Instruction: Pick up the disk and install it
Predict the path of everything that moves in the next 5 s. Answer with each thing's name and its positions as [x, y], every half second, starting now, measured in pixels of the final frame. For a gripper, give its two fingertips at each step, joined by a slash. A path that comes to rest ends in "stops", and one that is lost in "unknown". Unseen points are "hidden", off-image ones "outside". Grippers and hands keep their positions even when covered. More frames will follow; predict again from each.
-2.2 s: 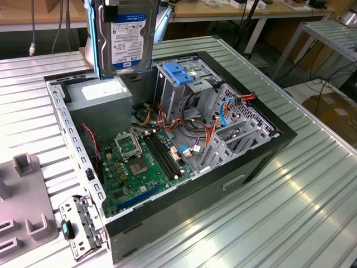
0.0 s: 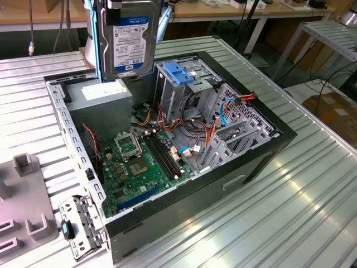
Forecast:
hard drive in blue caddy: [126, 38] [126, 39] [127, 39] [127, 40] [128, 41] [128, 41] [130, 43] [131, 45] [132, 45] [133, 47] [134, 48]
gripper: [108, 16]/[115, 25] [109, 17]/[116, 26] [109, 17]/[116, 27] [110, 18]/[117, 27] [110, 19]/[117, 28] [111, 19]/[118, 29] [112, 21]/[119, 31] [114, 23]/[121, 32] [114, 24]/[122, 33] [115, 25]/[122, 34] [116, 26]/[123, 36]

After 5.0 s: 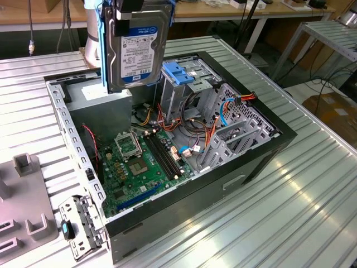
hard drive in blue caddy: [134, 48] [135, 49] [136, 50] [137, 51] [137, 51] [139, 53] [142, 58] [150, 57] [158, 57] [166, 57] [173, 57]
gripper: [116, 26]/[123, 36] [117, 27]/[124, 37] [118, 28]/[125, 38] [118, 29]/[126, 39] [118, 29]/[126, 39] [118, 29]/[126, 39] [123, 35]/[131, 45] [127, 39]/[135, 50] [134, 39]/[143, 50] [145, 38]/[154, 48] [158, 36]/[166, 46]

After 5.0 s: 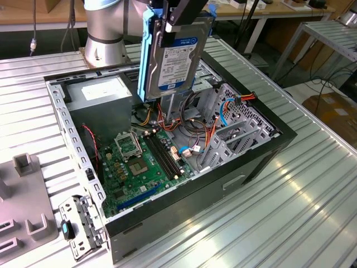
hard drive in blue caddy: [173, 57] [181, 59] [188, 60] [195, 62] [202, 63] [205, 65] [207, 67] [210, 69] [212, 71] [214, 73] [216, 75]
gripper: [158, 36]/[166, 46] [167, 35]/[175, 45] [176, 34]/[185, 44] [181, 34]/[191, 43] [190, 42]/[200, 52] [196, 48]/[206, 58] [197, 49]/[207, 59] stops

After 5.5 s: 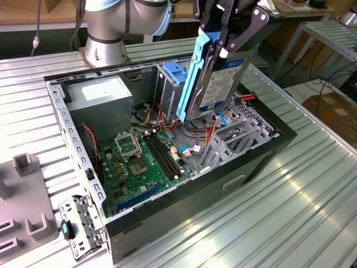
hard drive in blue caddy: [218, 78] [225, 81] [231, 84] [234, 83] [236, 83] [237, 83] [237, 83] [238, 83] [238, 83] [243, 86] [248, 89]
gripper: [207, 59]/[218, 70] [212, 64]/[223, 75] [222, 65]/[234, 76] [224, 65]/[236, 76] [224, 65]/[236, 76] [224, 65]/[236, 76] [225, 65]/[236, 76] [225, 65]/[236, 76] [227, 65]/[238, 76] [234, 68]/[245, 78] [238, 71]/[250, 82]

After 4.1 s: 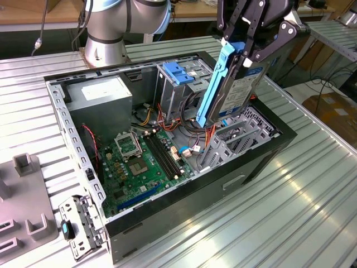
hard drive in blue caddy: [238, 83] [244, 86] [249, 89] [251, 93] [253, 97] [253, 98] [254, 99] [254, 100] [254, 101] [253, 102] [252, 104]
gripper: [228, 65]/[239, 76] [236, 69]/[247, 80] [239, 72]/[251, 82] [246, 73]/[257, 84] [246, 79]/[257, 89] [247, 79]/[257, 89] [247, 79]/[257, 89] [247, 79]/[257, 89] [247, 82]/[257, 92] [244, 87]/[254, 97] [244, 89]/[254, 99]

